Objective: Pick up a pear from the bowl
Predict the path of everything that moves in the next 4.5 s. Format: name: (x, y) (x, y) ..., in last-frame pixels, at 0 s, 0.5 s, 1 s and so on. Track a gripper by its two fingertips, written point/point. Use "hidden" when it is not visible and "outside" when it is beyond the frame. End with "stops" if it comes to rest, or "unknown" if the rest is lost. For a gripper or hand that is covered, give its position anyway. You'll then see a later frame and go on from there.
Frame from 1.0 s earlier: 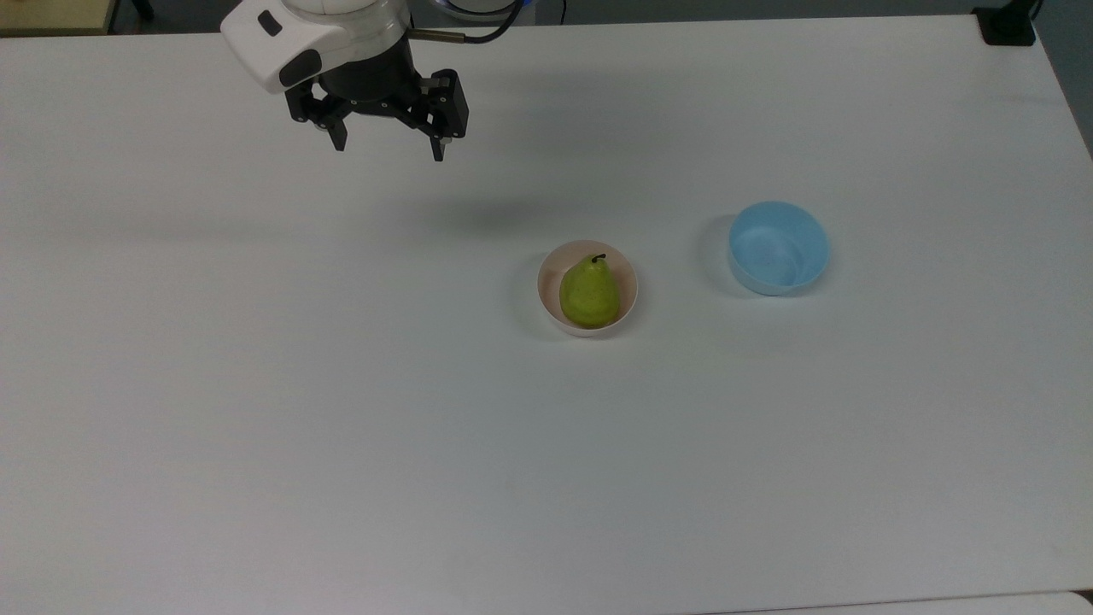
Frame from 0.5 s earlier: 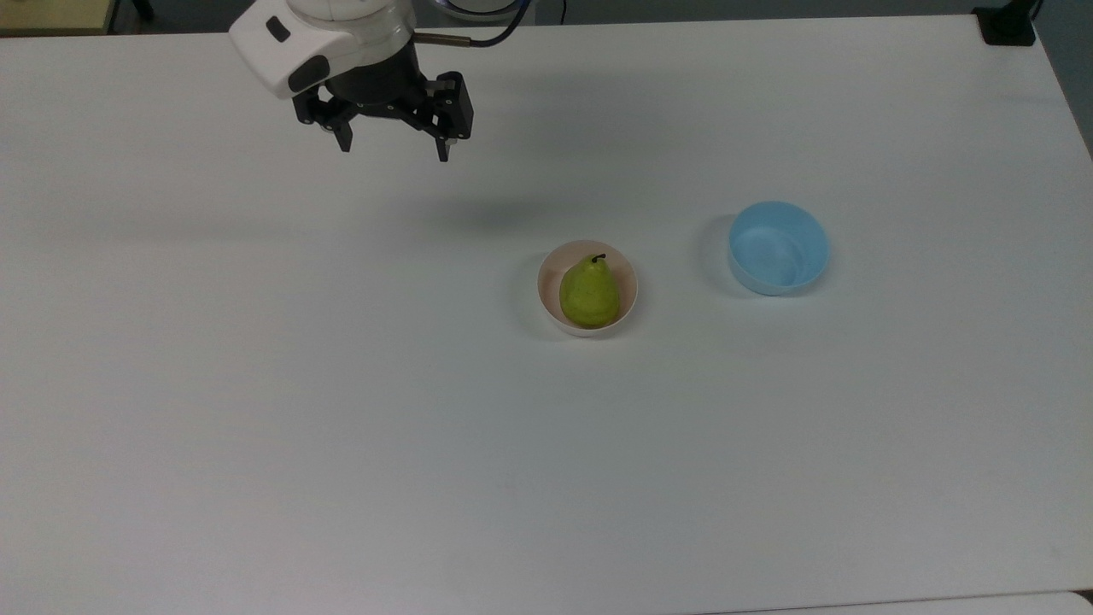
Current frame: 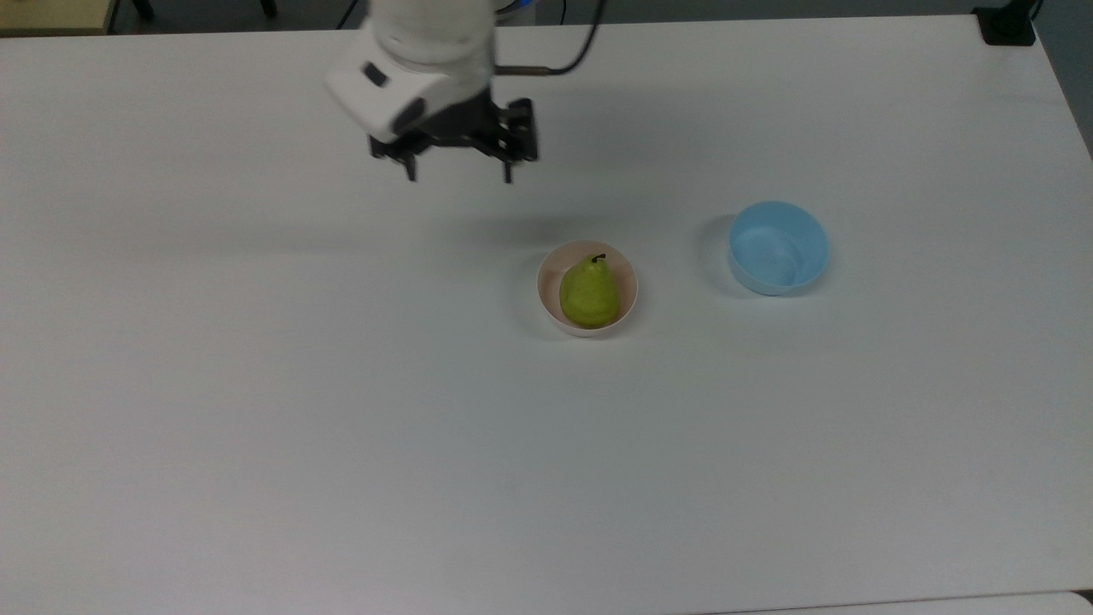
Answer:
green pear: (589, 292) (589, 292) (587, 292) (583, 292) (585, 291) (534, 264) (405, 248) (390, 273) (401, 304) (401, 304)
gripper: (421, 178)/(508, 179) (534, 245)/(613, 237) (550, 294)/(623, 285) (548, 302)/(602, 294) (561, 301)/(608, 294) (522, 260)/(576, 258) (365, 242)/(422, 246) (363, 272)/(416, 275) (370, 299)/(434, 301) (345, 254)/(429, 263)

